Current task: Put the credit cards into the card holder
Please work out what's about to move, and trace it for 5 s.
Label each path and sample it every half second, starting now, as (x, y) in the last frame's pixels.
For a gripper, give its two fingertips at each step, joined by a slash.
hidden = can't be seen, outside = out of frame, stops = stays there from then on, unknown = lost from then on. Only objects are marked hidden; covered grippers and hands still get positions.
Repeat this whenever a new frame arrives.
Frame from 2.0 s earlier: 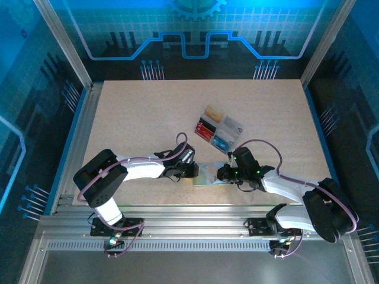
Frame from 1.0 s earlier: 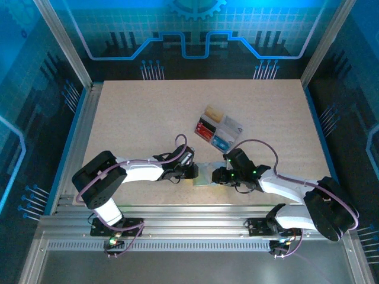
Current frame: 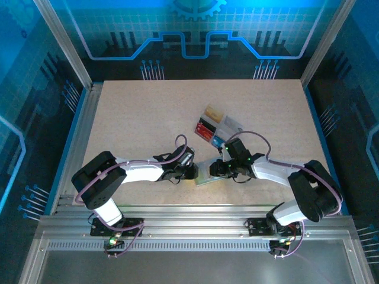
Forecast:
silver credit card: (210, 171) (208, 170) (206, 170) (203, 174) (203, 175) stops
robot's right gripper: (210, 172)/(213, 173) (210, 173)/(210, 173) (208, 174)/(208, 174) (204, 177)/(210, 177) (208, 174)/(213, 174) (207, 170)/(211, 170) (205, 171)/(206, 171) (202, 172)/(202, 172) (205, 170)/(206, 170) (205, 171)/(205, 171) (206, 168)/(209, 168)

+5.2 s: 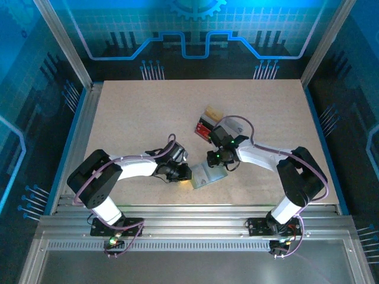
green card holder with clear sleeves: (208, 174) (210, 175) (213, 176) (213, 176) (213, 176) (213, 176) (215, 175) stops
silver credit card: (200, 176) (201, 177) (204, 176) (204, 176) (204, 176) (204, 176) (207, 175) stops
robot's left gripper: (187, 178)/(190, 178) (188, 176)/(190, 176) (188, 174)/(190, 174) (187, 171)/(189, 170) (192, 172)/(194, 171) (194, 177)/(197, 177) (197, 181)/(199, 181) (196, 183)/(199, 183) (181, 183)/(187, 182) (170, 174)/(181, 172) (192, 158)/(203, 156)
robot's right gripper: (211, 163)/(215, 162) (214, 168)/(217, 167) (218, 173)/(225, 172) (217, 167)/(224, 166) (219, 172)/(225, 171) (219, 172)/(221, 171) (216, 169)/(216, 169) (200, 169)/(207, 168) (183, 158)/(193, 157) (214, 130)/(230, 127) (227, 127)/(242, 121)

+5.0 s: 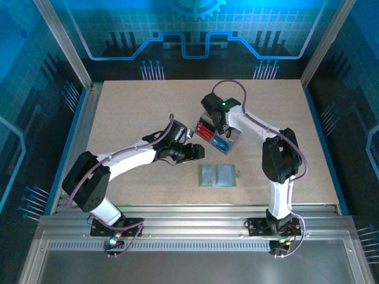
robot's right gripper: (227, 127)/(241, 121) (232, 123)/(246, 118) (231, 125)/(244, 119) (232, 124)/(244, 119) (234, 121)/(243, 117) (235, 120)/(241, 117) (237, 119)/(239, 118) (235, 120)/(235, 120) (229, 123)/(239, 119) stops

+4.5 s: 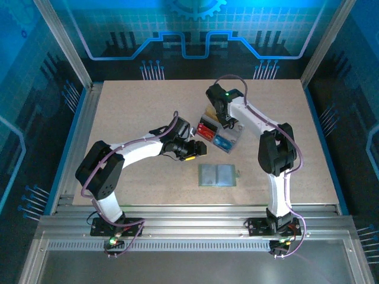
robot's left gripper: (195, 157)/(205, 154) (194, 157)/(204, 154) (192, 157)/(203, 154) (193, 157)/(203, 154) (192, 157)/(203, 154) (192, 157)/(202, 153) (195, 146)/(206, 142) (200, 141)/(210, 136) stops
robot's right gripper: (230, 123)/(240, 117) (232, 123)/(242, 117) (235, 121)/(241, 118) (237, 120)/(241, 118) (237, 119)/(240, 117) (233, 118)/(242, 113) (233, 123)/(246, 121) (226, 132)/(238, 130) (224, 129)/(237, 126) stops

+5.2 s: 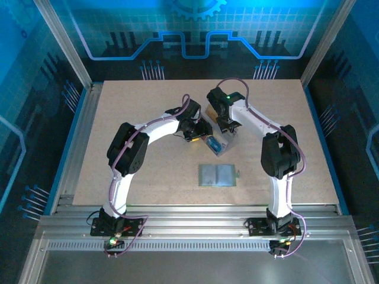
robot's right gripper: (228, 128)/(239, 123) (230, 126)/(238, 122) (231, 124)/(237, 121) (232, 124)/(236, 122) (232, 124)/(233, 123) (231, 125)/(231, 125) (228, 125)/(228, 125) (228, 124)/(228, 124) (231, 123)/(231, 123) (234, 122)/(235, 122) (235, 122)/(237, 121)

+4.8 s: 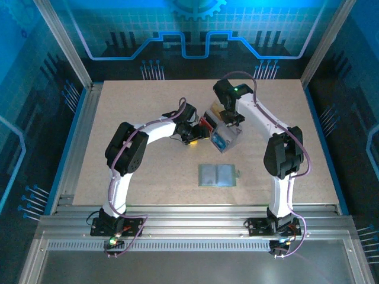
robot's left gripper: (196, 141)/(207, 138) (197, 137)/(208, 133) (209, 113)/(216, 110) (215, 116)/(216, 115) stops
robot's right gripper: (235, 122)/(237, 121) (232, 123)/(242, 118) (233, 124)/(244, 119) (232, 125)/(243, 120) (233, 125)/(244, 120) (235, 124)/(245, 119) (236, 122)/(243, 118) (237, 120)/(243, 118) (238, 119)/(241, 118) (238, 119)/(239, 118) (236, 120)/(236, 120)

